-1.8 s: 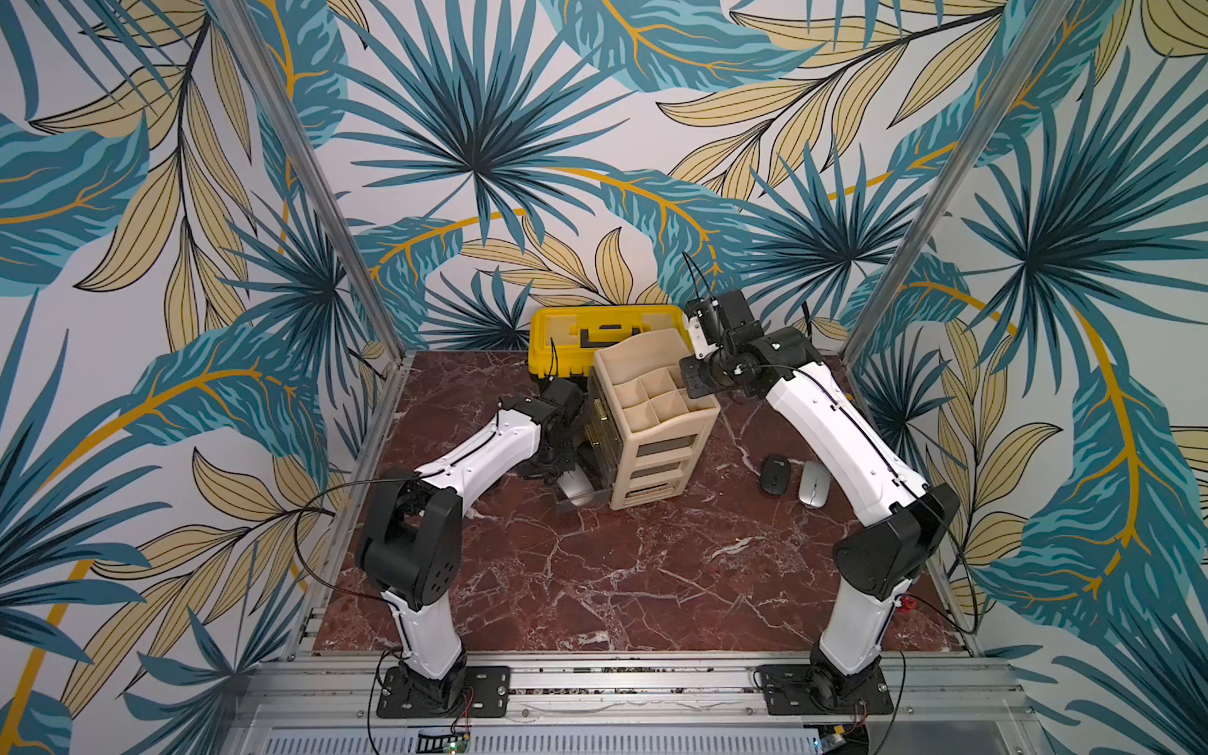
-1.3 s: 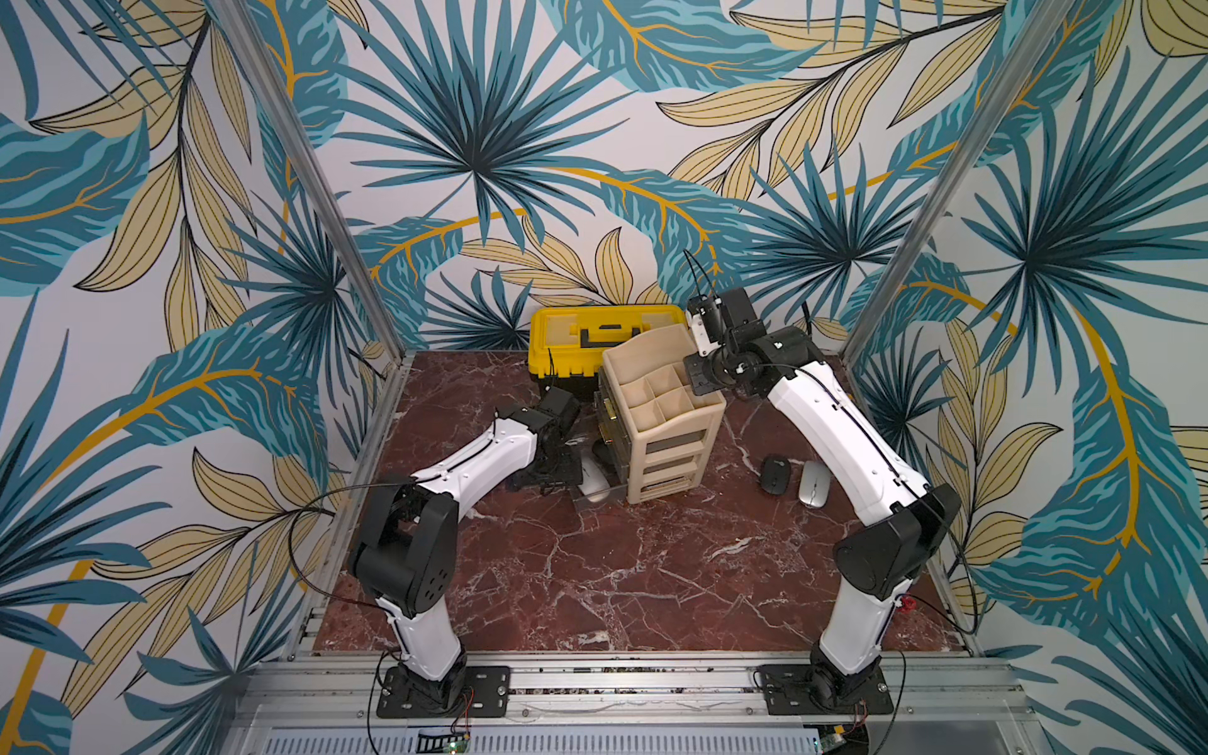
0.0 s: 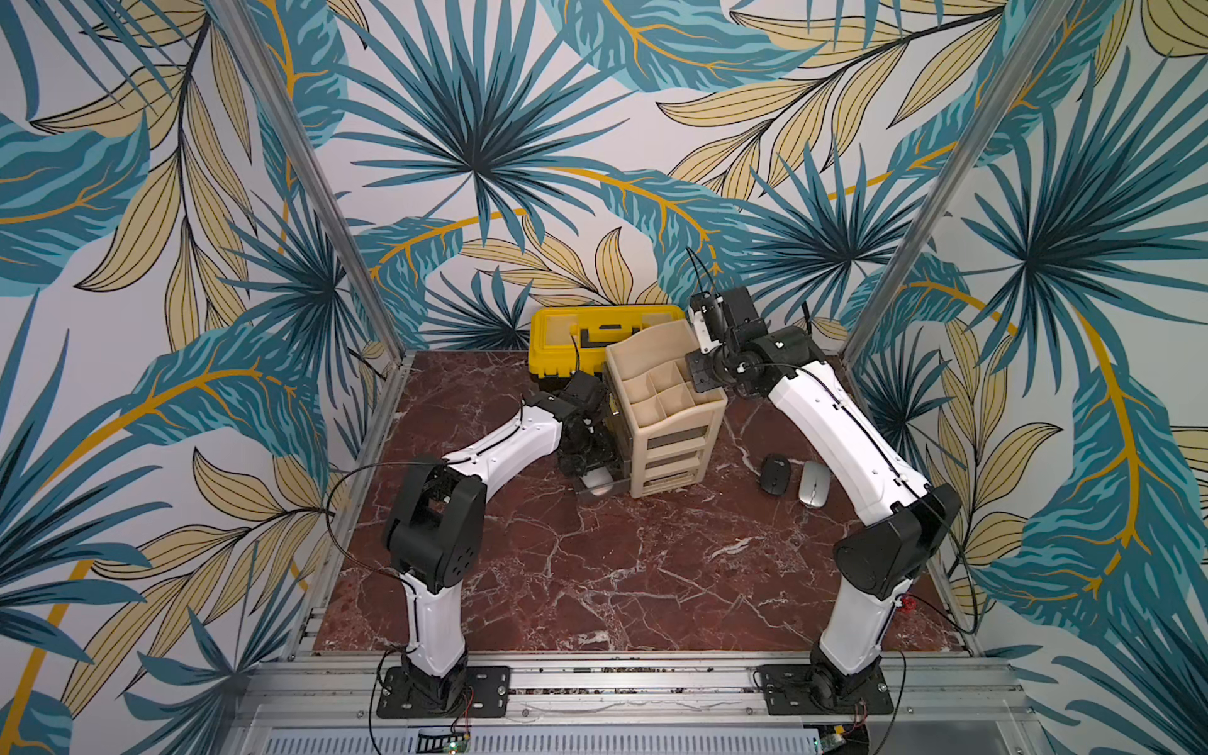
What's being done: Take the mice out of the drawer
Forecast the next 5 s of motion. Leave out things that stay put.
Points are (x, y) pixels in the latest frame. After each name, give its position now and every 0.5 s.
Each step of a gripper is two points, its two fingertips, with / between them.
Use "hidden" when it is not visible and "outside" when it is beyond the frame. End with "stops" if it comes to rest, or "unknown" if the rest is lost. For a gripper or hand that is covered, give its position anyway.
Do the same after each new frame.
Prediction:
silver mouse: (597, 478) (598, 479) (596, 476) (594, 472) (593, 469) (592, 465) (584, 463) (547, 467) (472, 473) (411, 478) hidden
black mouse: (610, 457) (611, 457) (611, 457) (611, 457) (611, 457) (611, 456) (607, 456) (590, 461) stops
left gripper: (581, 476)/(608, 464) (584, 479)/(610, 468) (583, 477)/(609, 468) (581, 472)/(607, 465) (580, 470)/(605, 462) (581, 468)/(604, 460) (572, 467)/(597, 459) (536, 469)/(561, 463) (463, 471)/(487, 468) (405, 475)/(430, 473) (403, 480)/(429, 478)

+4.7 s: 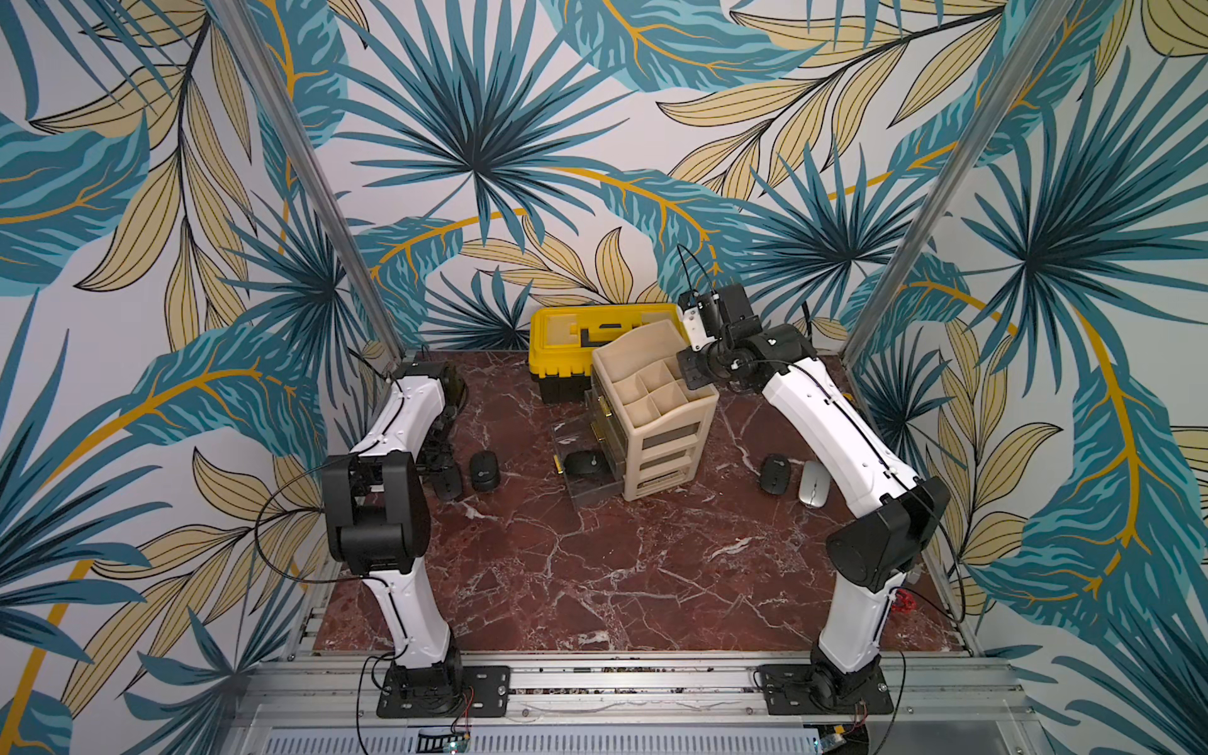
left gripper: (408, 478)/(432, 476) (400, 481)/(427, 479) (396, 468)/(427, 466) (412, 465)/(444, 461) (506, 449)/(533, 444) (541, 451)/(566, 445) (557, 460)/(582, 453) (570, 466)/(595, 458) (573, 466)/(595, 457) (575, 466)/(595, 455) (567, 444)/(587, 431)

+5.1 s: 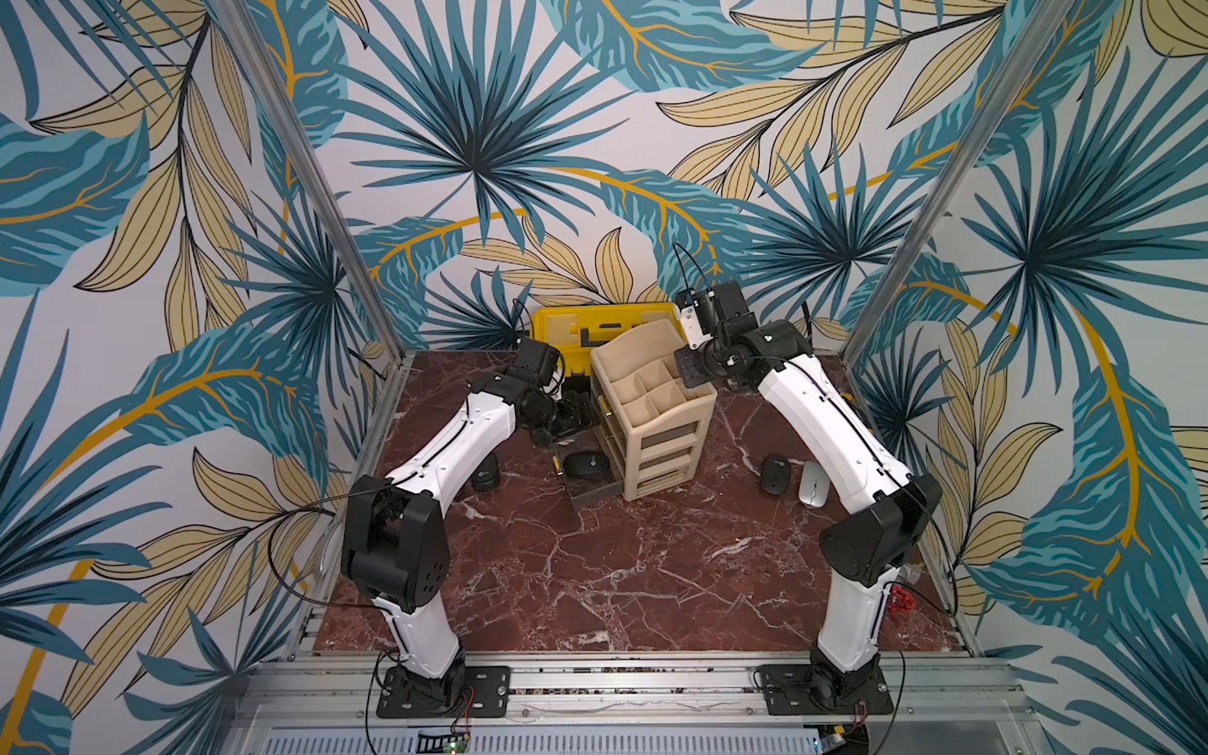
left gripper: (564, 438)/(585, 425) (559, 470)/(581, 455) (565, 472)/(587, 457) (570, 473)/(593, 458) (571, 469)/(594, 454) (572, 466)/(594, 450) (565, 455)/(586, 440) (554, 443)/(575, 430) (552, 450)/(574, 437) (548, 456)/(572, 443) (545, 459)/(571, 446)

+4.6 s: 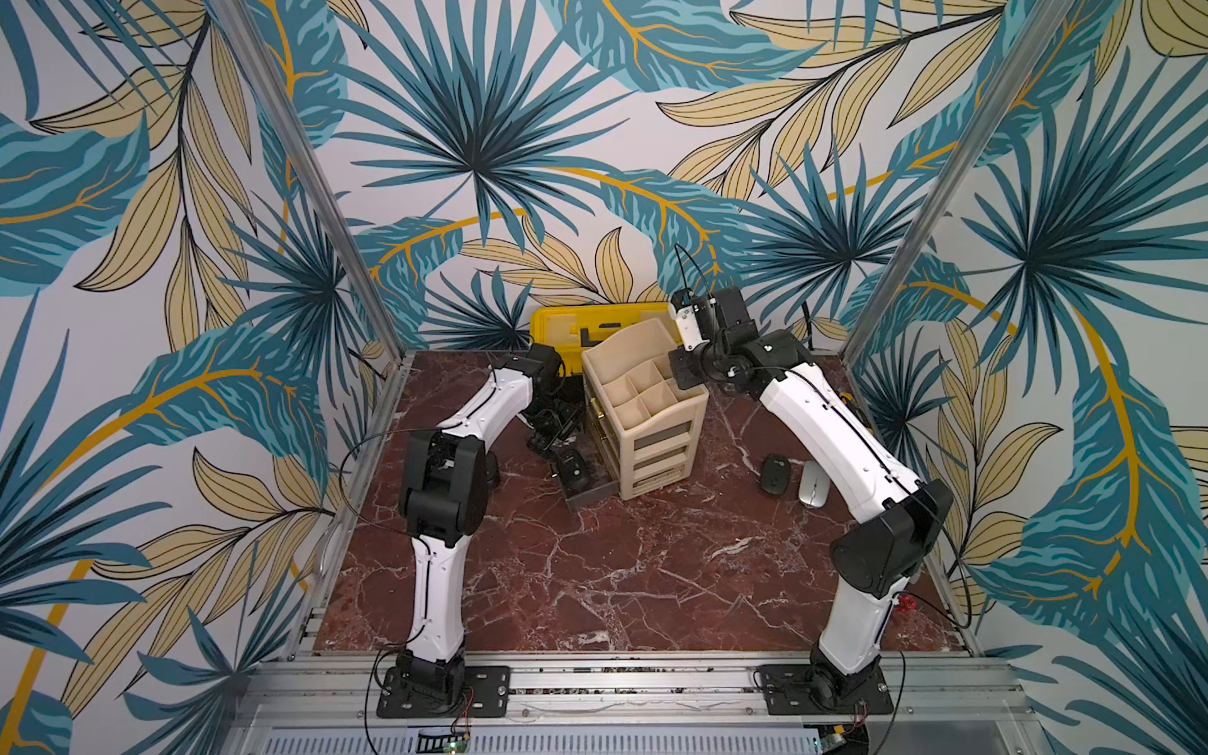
translucent dark drawer: (579, 466) (574, 471) (568, 476) (564, 483) (557, 487) (554, 487) (561, 484) (567, 481) (568, 481) (572, 476) (576, 474)
black mouse: (570, 468) (566, 474) (562, 479) (564, 489) (559, 496) (556, 496) (564, 491) (571, 486) (574, 483) stops
left gripper: (547, 457)/(572, 444) (545, 459)/(570, 447) (542, 462)/(569, 450) (539, 474)/(566, 460) (533, 473)/(562, 459) (531, 471)/(562, 458) (535, 473)/(565, 459) (544, 478)/(573, 464) (555, 487)/(583, 474) stops

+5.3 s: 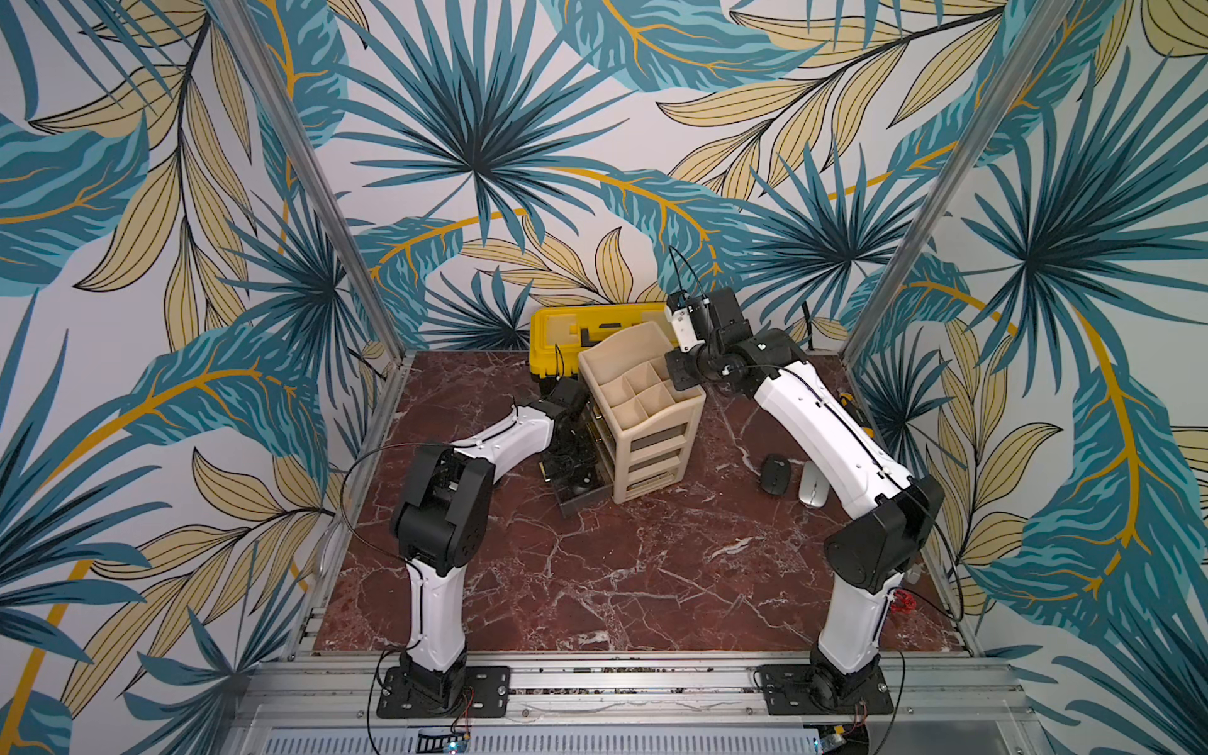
black mouse: (578, 474) (595, 464) (595, 464) (596, 468) (597, 468) (597, 468) (597, 468) (595, 462) (599, 453) (598, 454) (591, 461)
left gripper: (564, 483)/(591, 470) (572, 478)/(597, 464) (578, 481)/(600, 468) (576, 493)/(599, 478) (561, 483)/(582, 470) (567, 469)/(588, 456) (571, 466)/(594, 453) (578, 466)/(598, 450) (584, 457)/(604, 442) (582, 461)/(606, 449) (572, 468)/(599, 457)

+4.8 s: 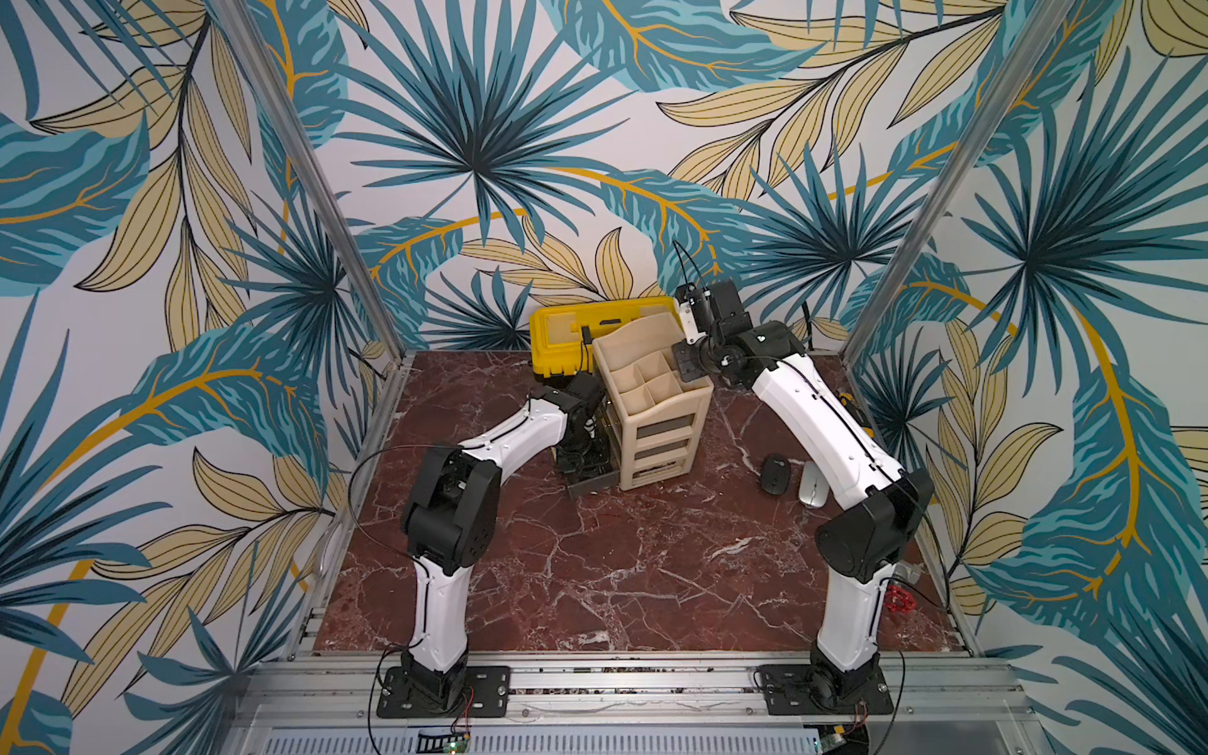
black mouse: (593, 459) (587, 466) (587, 466) (590, 470) (601, 480) (607, 483) (603, 482) (602, 481) (602, 481) (602, 480) (600, 470)
left gripper: (576, 466)/(602, 455) (567, 472)/(592, 460) (570, 471)/(590, 459) (574, 468)/(591, 456) (584, 465)/(600, 452) (594, 476)/(609, 463) (600, 490)/(615, 475) (588, 479)/(607, 469) (586, 483)/(607, 472) (587, 492)/(610, 480) (580, 481)/(603, 467)

